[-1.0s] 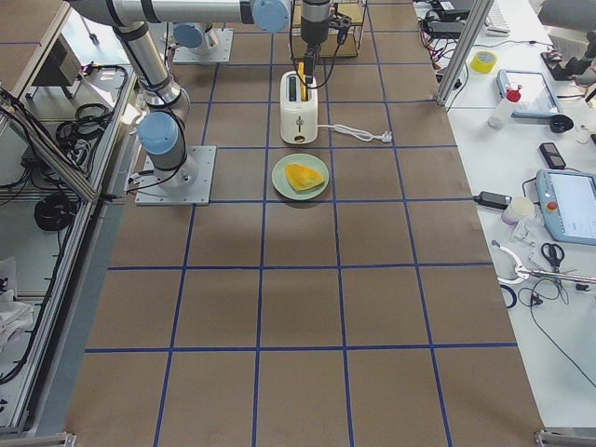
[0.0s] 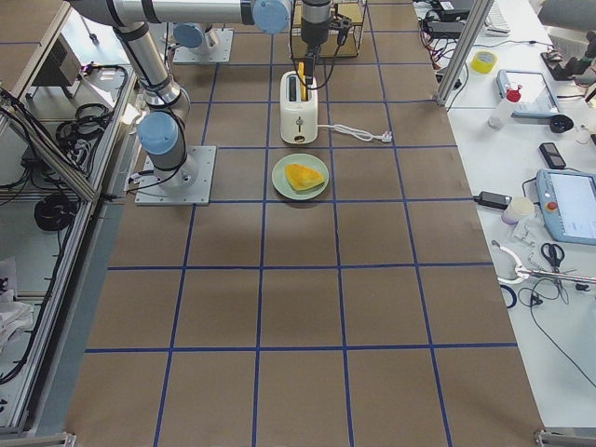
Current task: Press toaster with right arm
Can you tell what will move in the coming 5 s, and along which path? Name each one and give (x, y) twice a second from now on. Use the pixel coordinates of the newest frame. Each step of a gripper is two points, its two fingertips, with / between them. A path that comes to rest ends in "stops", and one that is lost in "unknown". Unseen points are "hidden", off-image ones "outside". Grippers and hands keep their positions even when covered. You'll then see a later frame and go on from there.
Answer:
black robot gripper: (307, 82)/(309, 82) (308, 82)/(310, 82) (308, 82)/(310, 82) (312, 82)/(313, 82) (312, 90)/(314, 90) (310, 106)/(312, 106) (305, 114)/(307, 114) (299, 121)/(301, 121) (296, 124)/(299, 124) stops

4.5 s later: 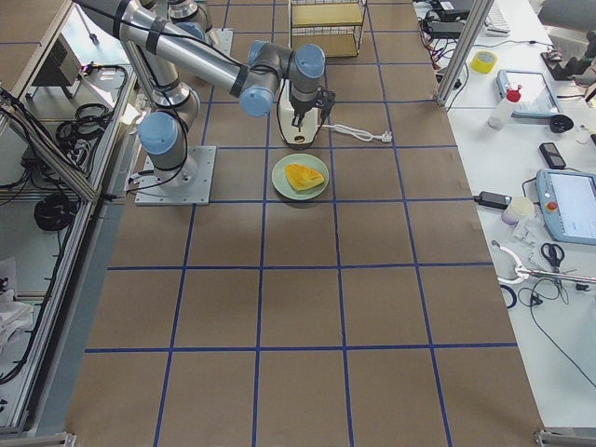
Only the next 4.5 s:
black robot gripper: (294, 126)/(297, 126) (294, 128)/(297, 128) (294, 130)/(297, 130) (294, 132)/(297, 132) (296, 130)/(299, 130) (299, 128)/(302, 128) (301, 122)/(304, 122) (305, 106)/(307, 106) (306, 91)/(309, 91) (305, 79)/(308, 79)

